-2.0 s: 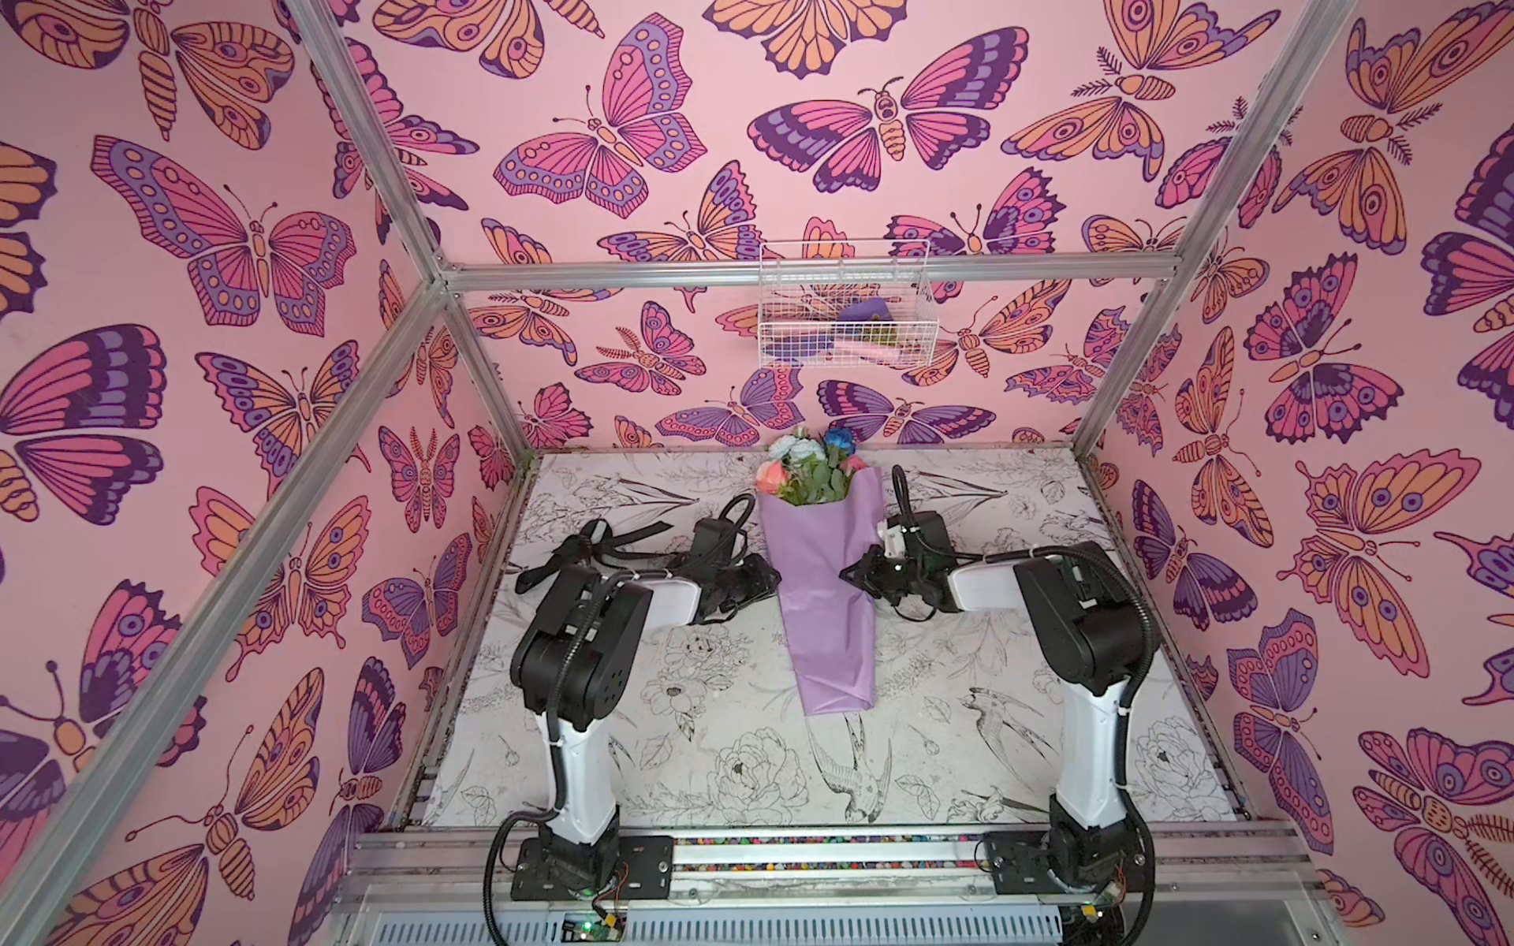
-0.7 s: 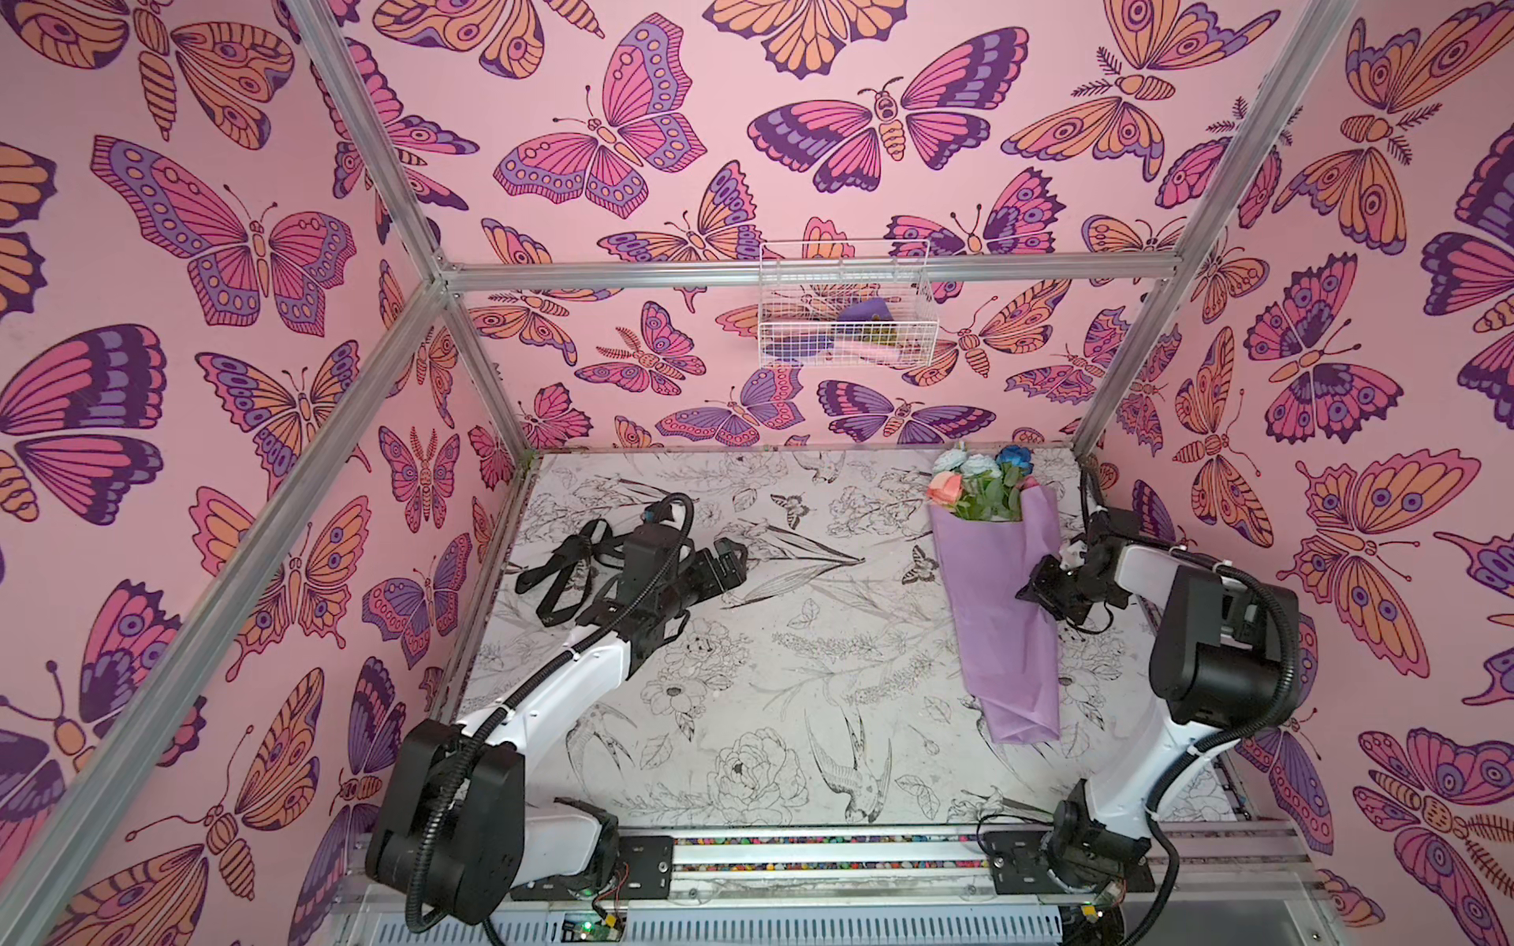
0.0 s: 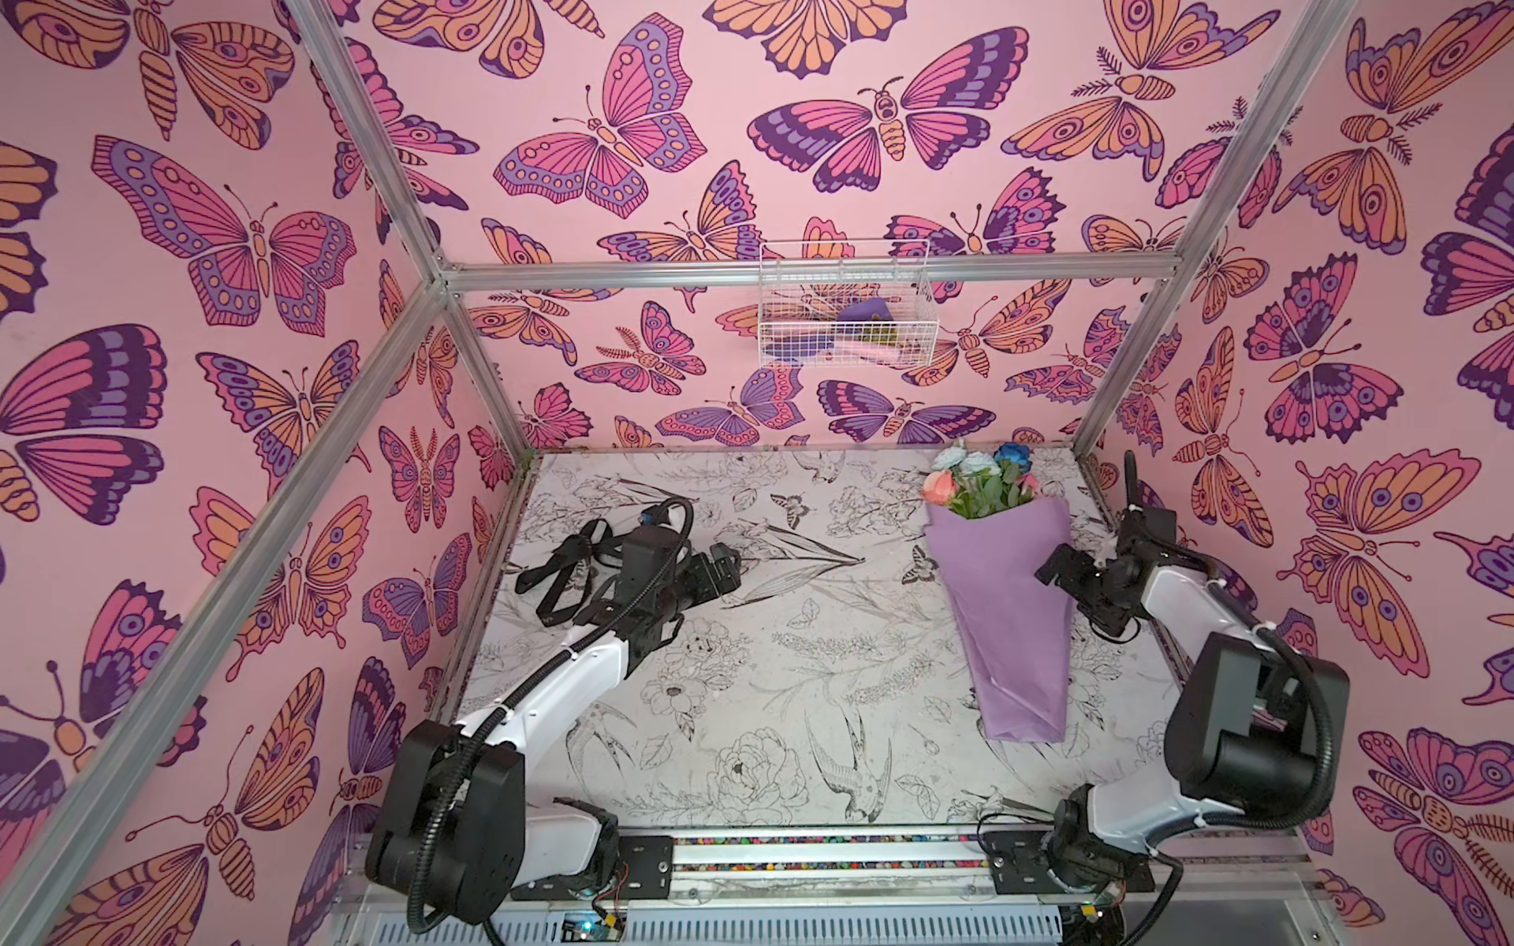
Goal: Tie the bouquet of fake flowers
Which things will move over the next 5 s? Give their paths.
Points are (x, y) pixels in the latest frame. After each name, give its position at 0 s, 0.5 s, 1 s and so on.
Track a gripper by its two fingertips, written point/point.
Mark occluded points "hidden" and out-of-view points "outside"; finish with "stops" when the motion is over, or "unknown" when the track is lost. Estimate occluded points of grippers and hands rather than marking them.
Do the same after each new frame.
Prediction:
black ribbon: (582, 565) (582, 565) (585, 565) (591, 564) (609, 564) (673, 584) (747, 619) stops
robot's left gripper: (688, 575)/(737, 556) (681, 574)/(729, 554) (654, 568)/(693, 545) (653, 566)/(692, 557) (687, 572)/(689, 571) (835, 643)/(837, 644) (749, 607)/(792, 606) (653, 598)/(692, 584) (666, 550)/(696, 546) (673, 554)/(696, 553) (667, 561)/(699, 559)
robot's right gripper: (1037, 573)/(1083, 611) (1039, 591)/(1089, 630) (1019, 597)/(1068, 634) (1017, 592)/(1063, 631) (1020, 584)/(1065, 624) (1010, 583)/(1060, 619) (911, 596)/(971, 604) (824, 610)/(869, 600) (795, 603)/(827, 594) (776, 613)/(806, 601) (784, 613)/(805, 605)

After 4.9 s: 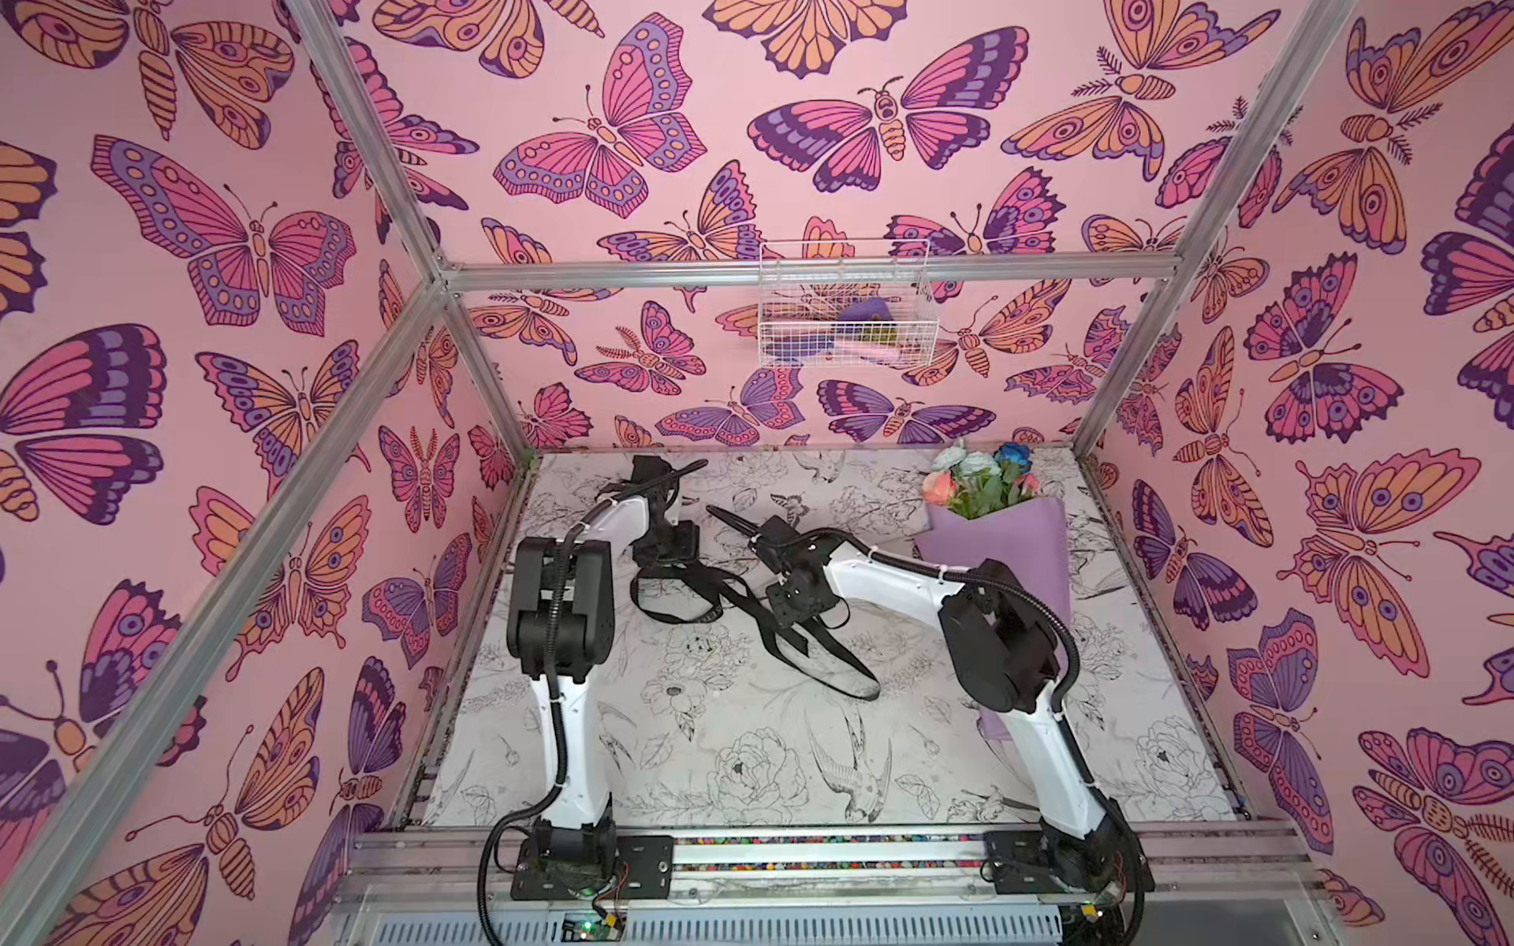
robot's left gripper: (667, 560)/(699, 558) (665, 566)/(701, 563) (667, 565)/(693, 563) (665, 574)/(681, 573) (644, 570)/(645, 570) (500, 533)/(501, 532) (425, 557)/(429, 554) (416, 582)/(476, 548) (535, 564)/(581, 525) (706, 574)/(745, 552) (783, 583)/(821, 571)
robot's right gripper: (782, 614)/(807, 604) (794, 609)/(797, 608) (799, 607)/(801, 607) (801, 607)/(803, 606) (854, 611)/(855, 611) (929, 591)/(931, 591) (1047, 553)/(1049, 553) (1024, 576)/(1026, 576) (934, 586)/(936, 586) (902, 625)/(918, 627) (938, 590)/(997, 608)

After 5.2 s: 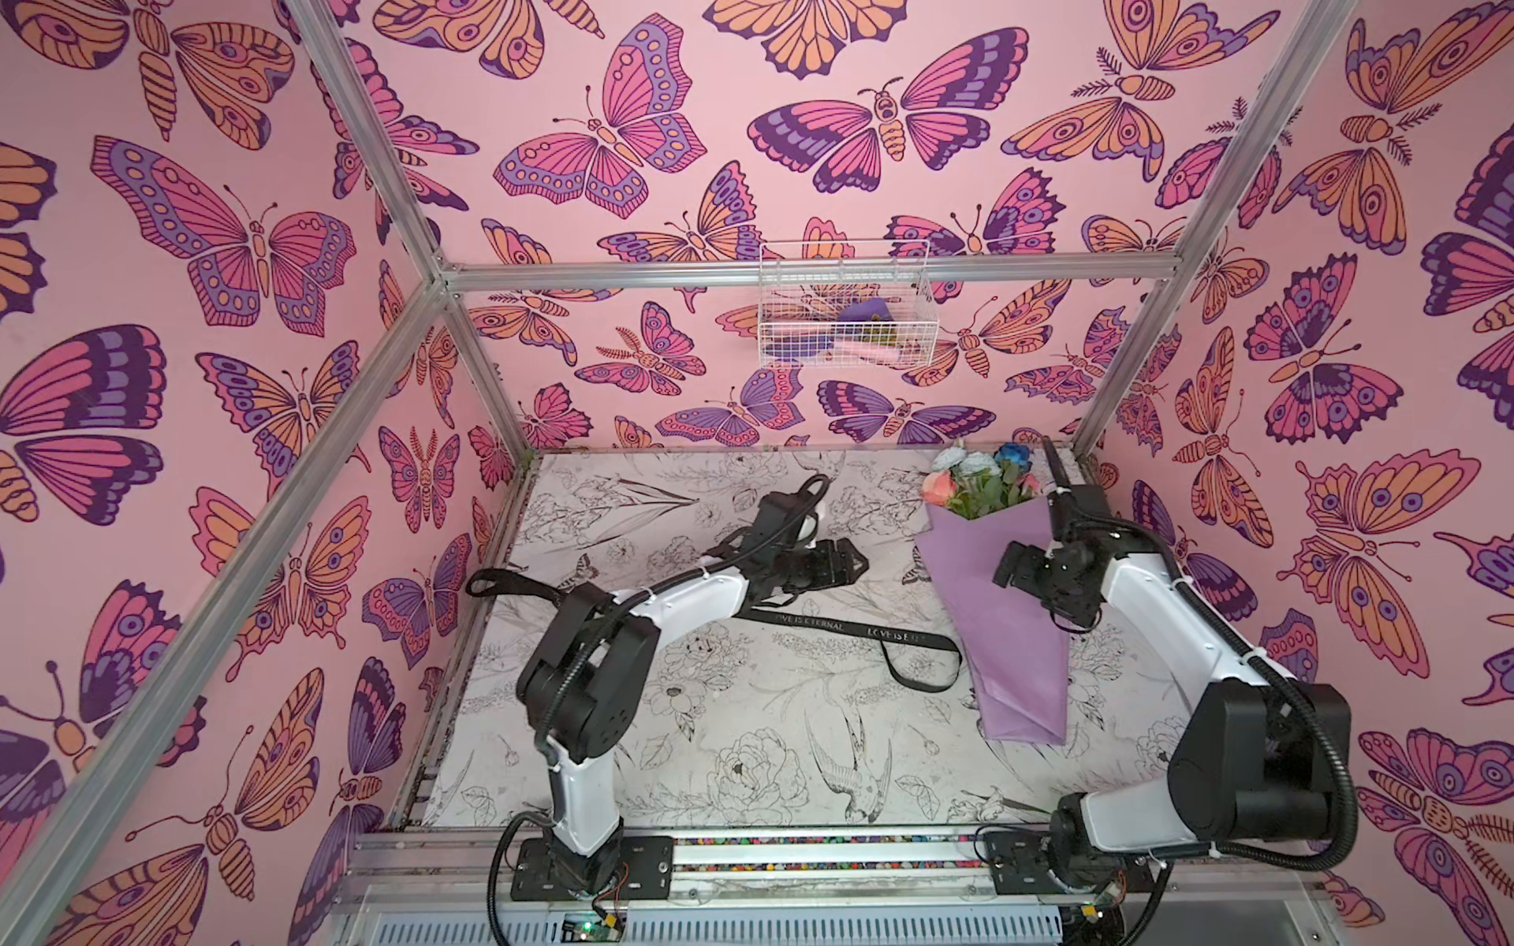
flower bouquet in purple wrap: (1001, 582) (1001, 582) (1001, 582) (1001, 582) (998, 582) (993, 581) (991, 580) (989, 579) (988, 575) (991, 563) (1015, 538)
robot's left gripper: (833, 572)/(869, 565) (921, 590)/(950, 588) (940, 597)/(958, 595) (947, 587)/(952, 588) (948, 588)/(949, 588) (952, 586)/(953, 586) (952, 586)/(953, 586) (952, 586)/(953, 586) (953, 587)/(954, 587) (898, 585)/(922, 586) (861, 616)/(891, 628)
robot's right gripper: (999, 578)/(1056, 607) (1051, 590)/(1103, 630) (1042, 595)/(1092, 634) (1032, 597)/(1079, 637) (1002, 598)/(1049, 633) (967, 608)/(1021, 628) (964, 611)/(1019, 627) (947, 598)/(999, 617) (951, 610)/(998, 617) (983, 612)/(987, 612) (1015, 584)/(1020, 584)

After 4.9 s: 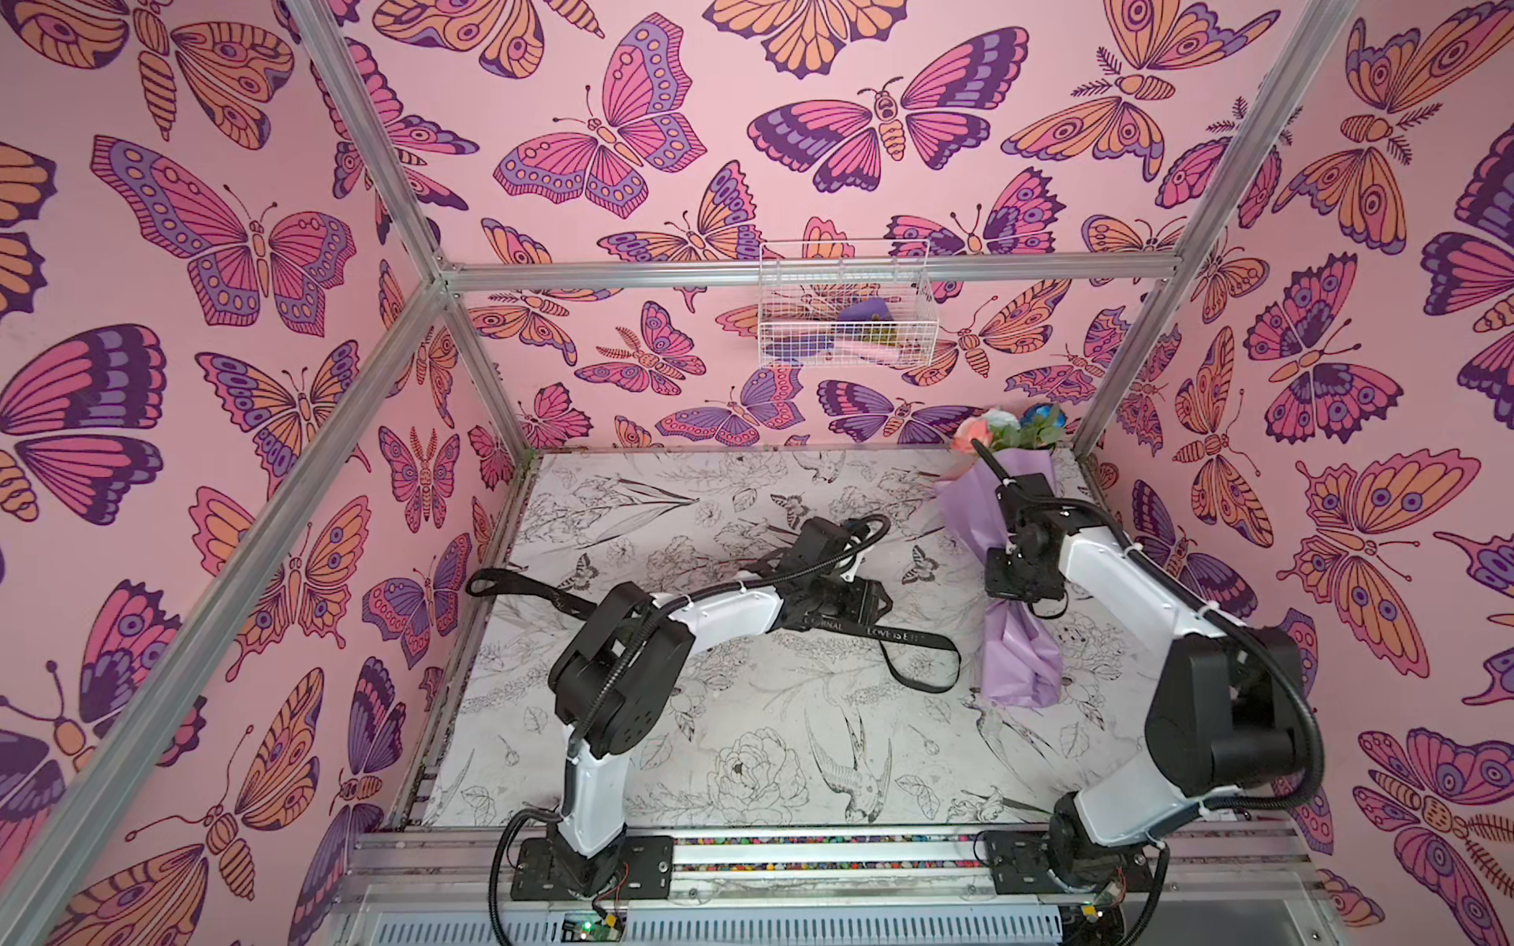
flower bouquet in purple wrap: (1008, 544) (1046, 516) (1064, 506) (1195, 452) (1126, 469) (1053, 489) (957, 519) (862, 550) (787, 573) (804, 566) (831, 563)
black ribbon: (731, 617) (731, 617) (736, 617) (762, 615) (772, 614) (781, 613) (781, 613) (781, 613) (781, 612) (783, 608) (791, 604)
robot's left gripper: (865, 600)/(893, 608) (864, 648)/(898, 665) (949, 671)/(950, 672) (1070, 615)/(1071, 615) (1022, 634)/(1072, 652) (848, 644)/(899, 656) (667, 627)/(718, 604) (655, 631)/(701, 607) (637, 635)/(678, 605) (606, 630)/(639, 591) (556, 625)/(583, 582)
robot's right gripper: (1006, 591)/(1011, 591) (1036, 579)/(1042, 580) (1054, 578)/(1060, 579) (1148, 543)/(1154, 545) (1122, 537)/(1128, 539) (1016, 571)/(1020, 572) (854, 629)/(858, 629) (774, 616)/(779, 616) (786, 620)/(790, 621) (804, 618)/(808, 618) (836, 614)/(840, 614)

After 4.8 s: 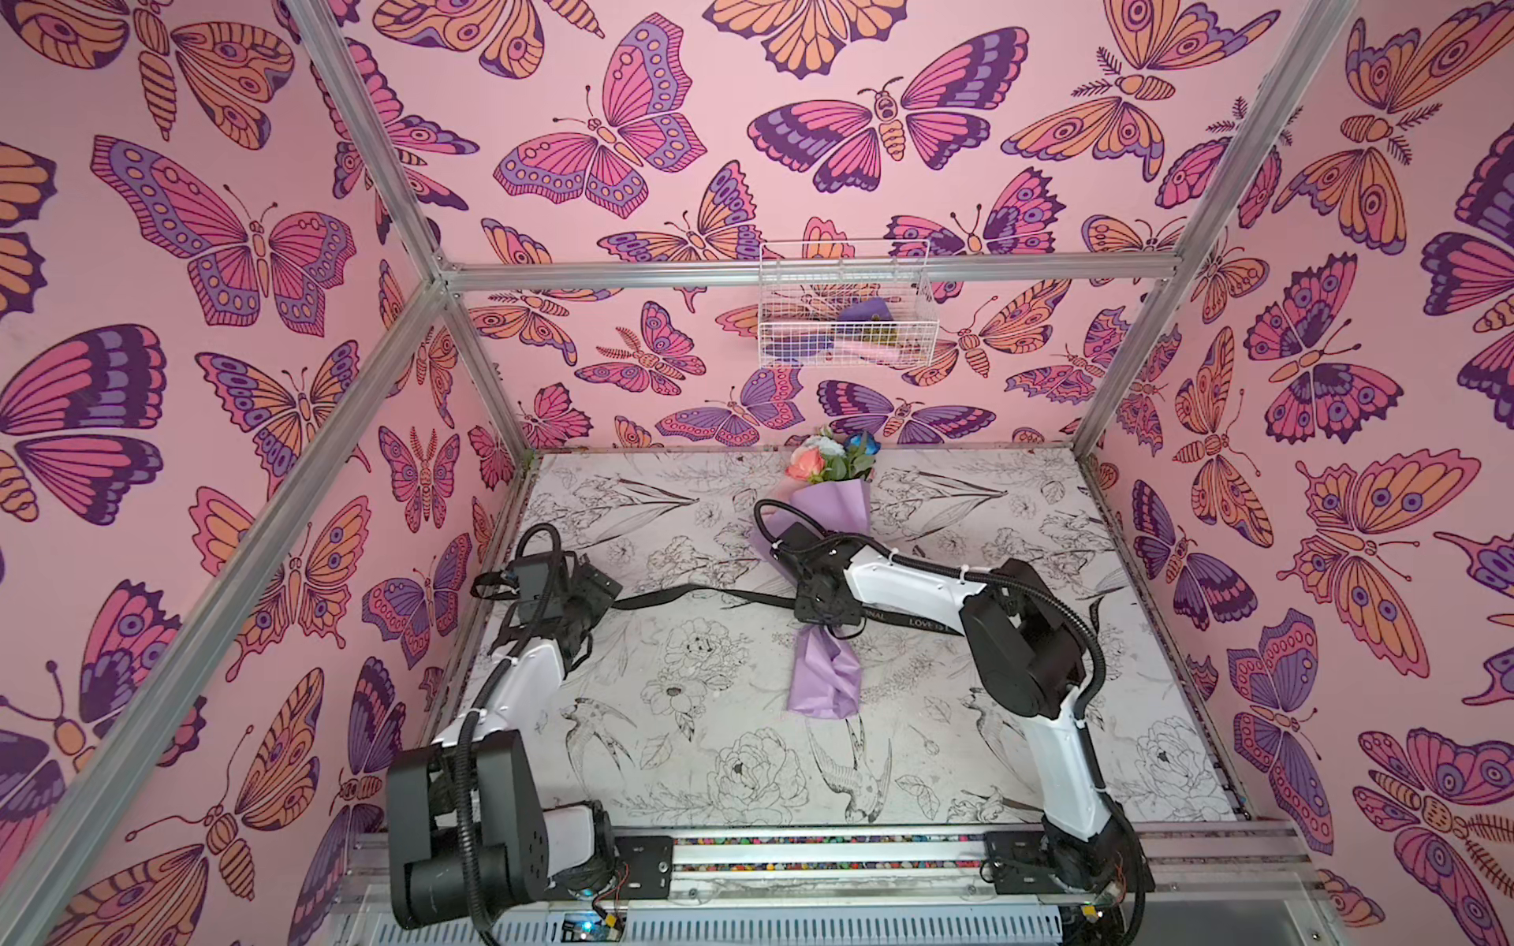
flower bouquet in purple wrap: (826, 563) (840, 563) (853, 560) (864, 559) (867, 566) stops
robot's left gripper: (575, 622)/(605, 580) (564, 625)/(591, 583) (539, 620)/(566, 577) (531, 618)/(557, 583) (509, 624)/(547, 585) (508, 627)/(548, 588) (510, 627)/(551, 587) (511, 627)/(551, 588) (514, 624)/(549, 590) (511, 622)/(540, 595) (503, 613)/(527, 590)
robot's right gripper: (825, 615)/(829, 615) (840, 612)/(844, 613) (849, 610)/(853, 611) (864, 608)/(884, 609) (858, 614)/(898, 619) (847, 607)/(904, 616) (846, 591)/(905, 601) (830, 602)/(890, 606) (812, 612)/(859, 614) (800, 613)/(851, 617) (797, 615)/(849, 619)

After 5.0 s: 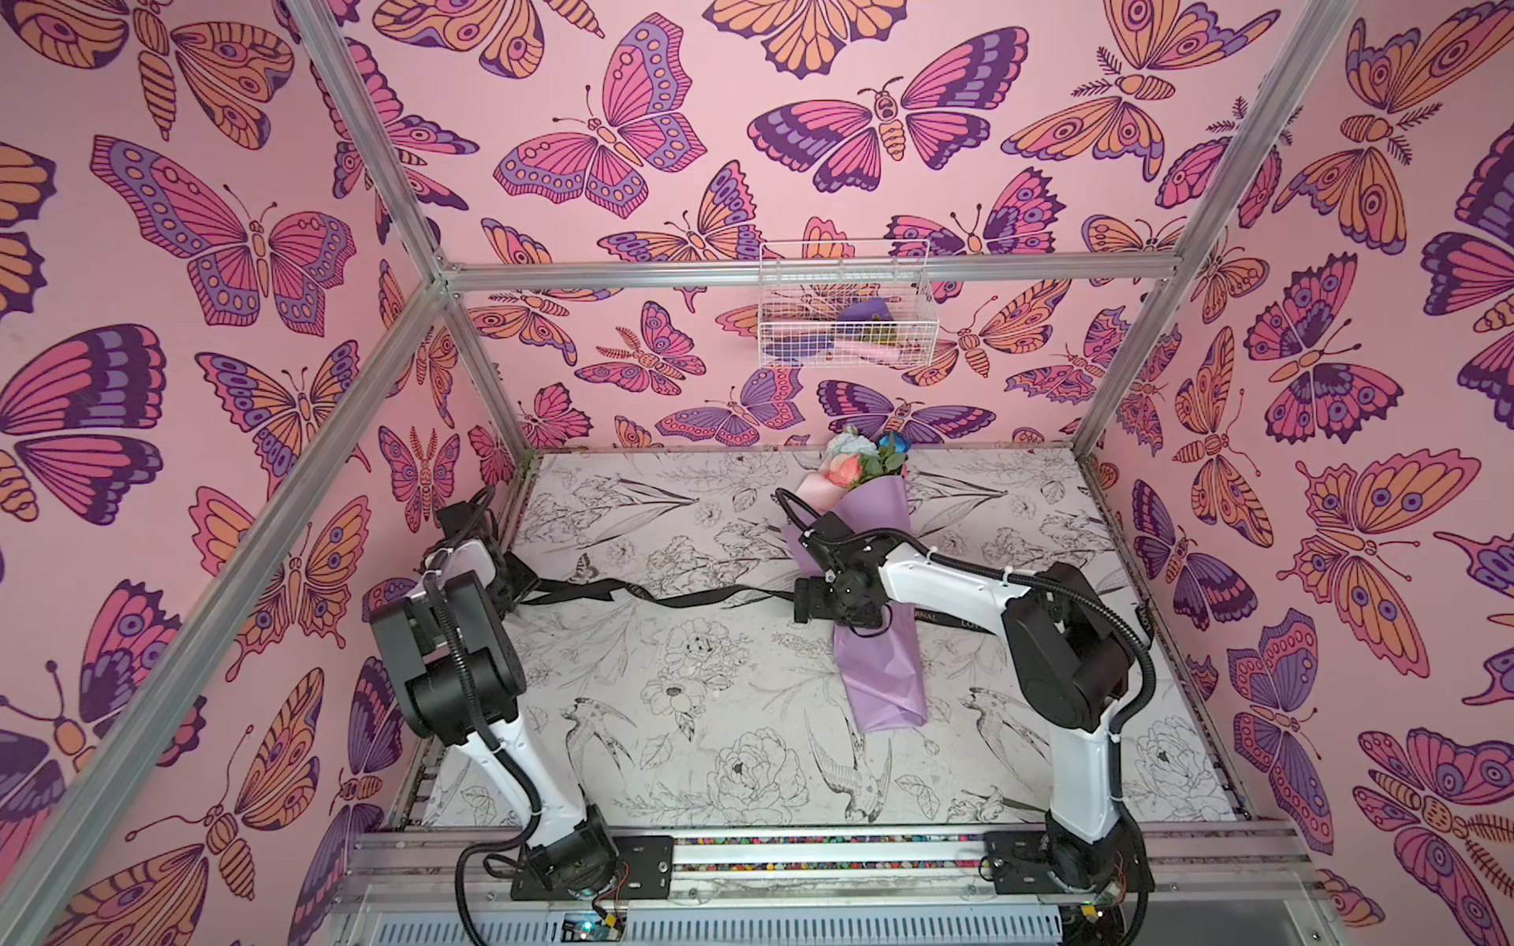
black ribbon: (814, 603) (814, 603) (823, 601) (855, 599) (891, 603) (898, 593) (902, 590) (904, 589) (904, 589) (896, 581) (898, 572)
robot's left gripper: (503, 613)/(527, 590) (515, 608)/(519, 604) (542, 557)/(543, 556) (651, 506)/(653, 506) (756, 516)/(757, 516) (826, 470)/(827, 471) (848, 454)/(849, 454) (864, 452)/(865, 452) (863, 450)/(864, 450) (844, 453)/(845, 453) (823, 464)/(824, 464)
robot's right gripper: (797, 615)/(849, 619) (797, 614)/(847, 619) (797, 617)/(847, 622) (792, 616)/(841, 622) (802, 599)/(850, 606) (857, 591)/(895, 599) (1021, 590)/(1074, 623) (1107, 633)/(1158, 680) (1098, 632)/(1129, 663) (1131, 604)/(1132, 604) (1176, 504)/(1177, 505)

